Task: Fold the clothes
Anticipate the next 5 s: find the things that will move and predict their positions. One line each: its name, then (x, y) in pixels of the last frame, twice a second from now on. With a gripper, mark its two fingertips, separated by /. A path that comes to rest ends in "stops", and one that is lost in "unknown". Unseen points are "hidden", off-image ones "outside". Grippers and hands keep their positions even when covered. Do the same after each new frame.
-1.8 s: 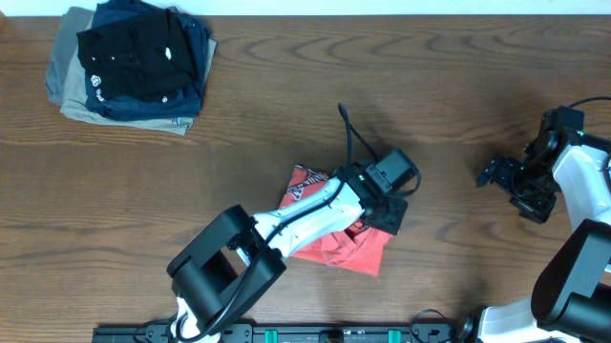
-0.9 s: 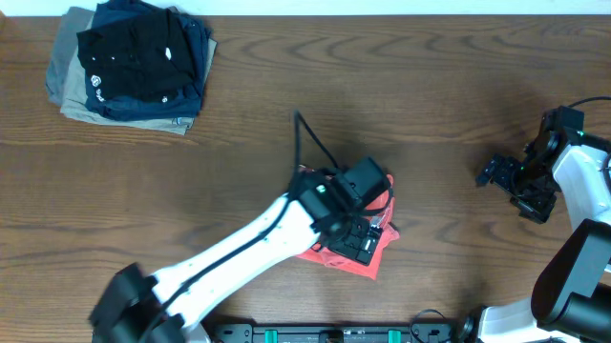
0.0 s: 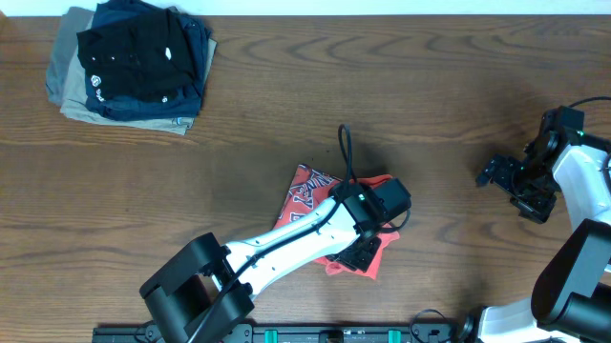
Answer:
robot's left gripper: (344, 256)/(352, 261) (343, 258)/(348, 260) (358, 278)/(363, 282) (334, 250)/(368, 271) (345, 260)/(368, 277) (352, 269)/(353, 270) (383, 263)/(384, 263) (360, 268)/(383, 284) (376, 215)/(391, 223) (383, 223)/(387, 225) (404, 237)/(405, 237)

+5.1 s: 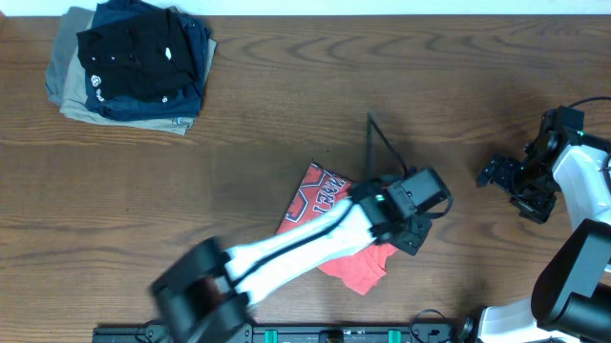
robot's left gripper: (408, 231)/(411, 232) (367, 172)/(372, 174) (380, 216)/(382, 217) (405, 223)/(407, 224) (371, 200)/(383, 206) (309, 192)/(321, 194) (271, 233)/(272, 234) (294, 187)/(295, 187) (334, 188)/(335, 188) (314, 174)/(314, 174) (310, 158)/(312, 158)

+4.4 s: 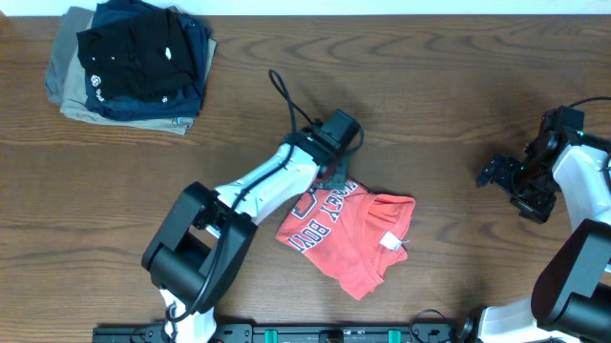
red printed t-shirt: (348, 229) (351, 232) (353, 235) (355, 238) (355, 239) (355, 239) (355, 239) (364, 245) (367, 248) (367, 227) (327, 175)
robot's left gripper: (324, 176)/(325, 176) (301, 156)/(302, 156) (354, 196)/(355, 196) (379, 226)/(380, 226) (339, 180)/(384, 198) (272, 162)/(310, 172) (300, 196)/(325, 199) (326, 217)/(344, 223) (329, 220)/(343, 225) (340, 213)/(341, 214) (283, 154)/(285, 154)

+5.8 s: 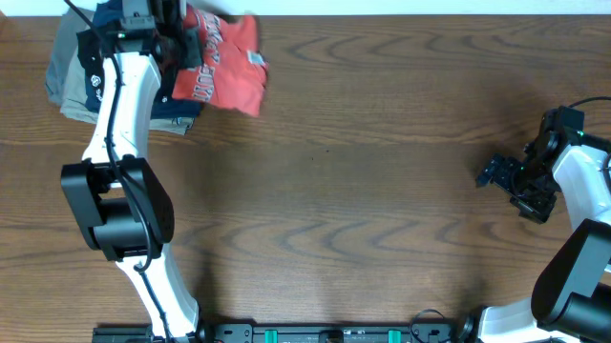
red printed t-shirt: (219, 59) (197, 43) (181, 38) (164, 38) (145, 40) (141, 42) (139, 47) stops
robot's left gripper: (190, 50)/(192, 49) (171, 21)/(173, 21) (145, 18)/(147, 18) (101, 29)/(103, 28) (82, 38)/(84, 37) (82, 44)/(84, 43) (74, 60)/(90, 51) (73, 38)/(83, 33) (98, 11)/(99, 10) (114, 35)/(115, 34) outside

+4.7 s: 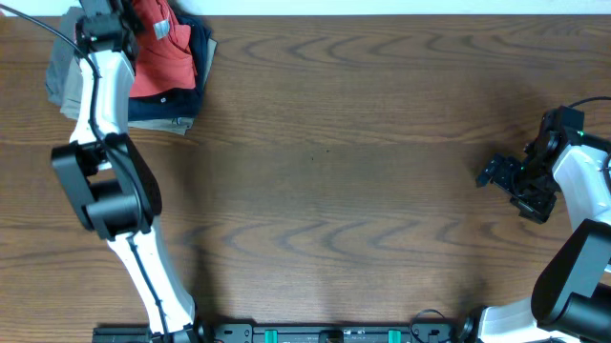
robot's left gripper: (106, 12)/(107, 11) (126, 1)/(127, 0) (142, 24)/(147, 22) (80, 20)/(133, 0) (99, 132)/(157, 110) (143, 260)/(198, 242) (146, 286)/(201, 268) (157, 212)/(208, 204) (166, 196)/(213, 191) (159, 196)/(207, 190) (153, 196)/(203, 191)

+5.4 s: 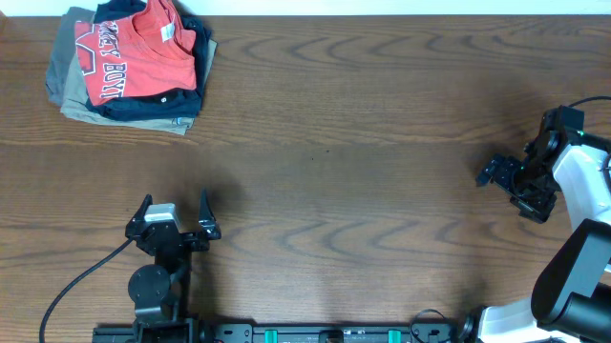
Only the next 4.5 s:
robot's right gripper: (481, 185)/(519, 212) (481, 185)/(519, 212) (487, 183)/(528, 212) (456, 249)/(496, 275) (455, 247)/(494, 271) (437, 185)/(481, 183) (434, 188)/(482, 177) (436, 191)/(484, 180) (447, 190)/(495, 192) (448, 190)/(496, 192)

